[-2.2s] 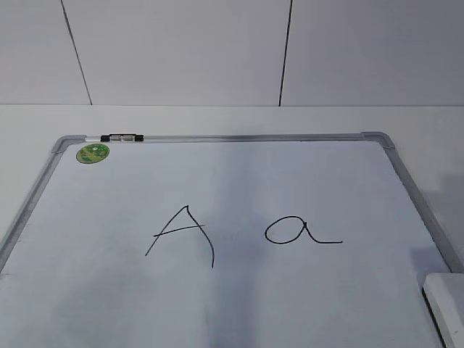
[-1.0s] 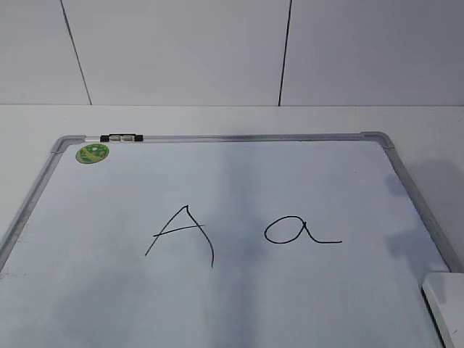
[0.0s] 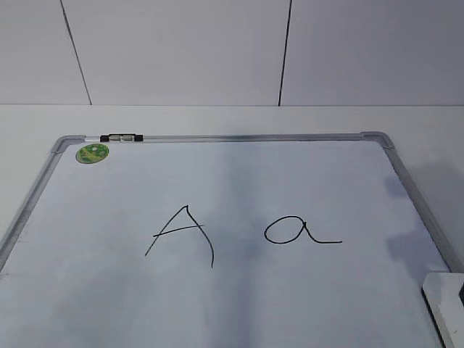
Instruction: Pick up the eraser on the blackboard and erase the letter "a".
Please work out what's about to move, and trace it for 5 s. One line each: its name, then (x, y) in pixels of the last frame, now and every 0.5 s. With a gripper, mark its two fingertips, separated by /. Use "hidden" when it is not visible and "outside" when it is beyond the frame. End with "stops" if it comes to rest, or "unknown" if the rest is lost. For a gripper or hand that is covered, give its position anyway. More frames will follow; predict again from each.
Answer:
robot's right gripper: outside (461, 324)/outside (453, 331)/outside (451, 334)/outside (447, 336)/outside (444, 330)/outside outside (445, 336)/outside stops

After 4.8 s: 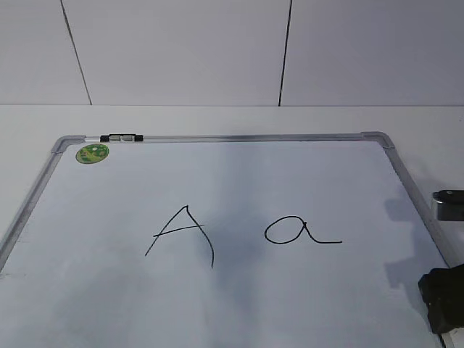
white board eraser: (463, 326) (463, 326) (463, 314) (463, 285) (463, 278) stops
robot's left gripper: outside outside outside outside outside outside/(20, 186) (13, 199)/(36, 199) (31, 202)/(51, 200) (36, 212)/(55, 210) (36, 205)/(51, 201) (40, 213)/(53, 209)
robot's right gripper: (443, 337)/outside (445, 336)/outside (448, 323)/outside outside outside outside outside outside outside outside outside

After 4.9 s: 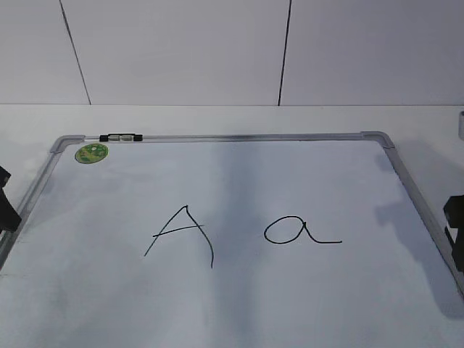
white board eraser: (463, 276) (463, 276) (463, 276) (453, 271) (395, 246) (344, 235) (312, 242) (280, 251) (288, 248) (299, 243) (322, 246)
robot's right gripper: outside outside outside (444, 267)/outside (354, 232)/(401, 223) (314, 225)/(353, 213) (286, 230)/(321, 217) (245, 247)/(278, 227) (295, 216)/(330, 204) (267, 240)/(301, 221) (296, 238)/(331, 223)

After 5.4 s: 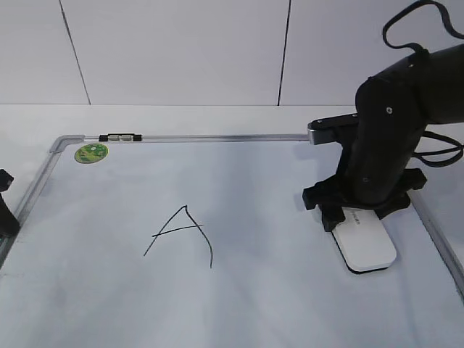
white board eraser: (360, 235) (314, 255) (334, 244) (370, 226) (405, 207) (417, 208) (416, 215) (416, 219) stops
robot's right gripper: (330, 229)/(368, 219) (271, 250)/(306, 234) (329, 220)/(367, 211) (338, 148)/(382, 141) (370, 196)/(414, 187) (399, 199)/(443, 196) (386, 216)/(427, 213) (391, 216)/(432, 210) (395, 218)/(436, 212) (392, 220)/(436, 215) (392, 221)/(435, 215)

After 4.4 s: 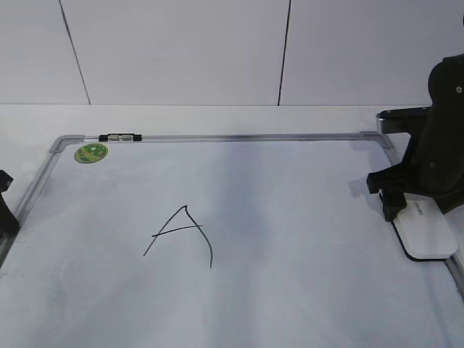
robot's left gripper: (43, 216)/(49, 214) (43, 216)/(49, 214) (43, 216)/(49, 214) (43, 216)/(49, 214) (34, 202)/(59, 195) outside/(28, 134) outside outside outside outside outside
robot's right gripper: (393, 220)/(437, 215) (392, 221)/(435, 216) (394, 214)/(439, 209) (416, 183)/outside (441, 164)/outside (448, 151)/outside outside outside stops

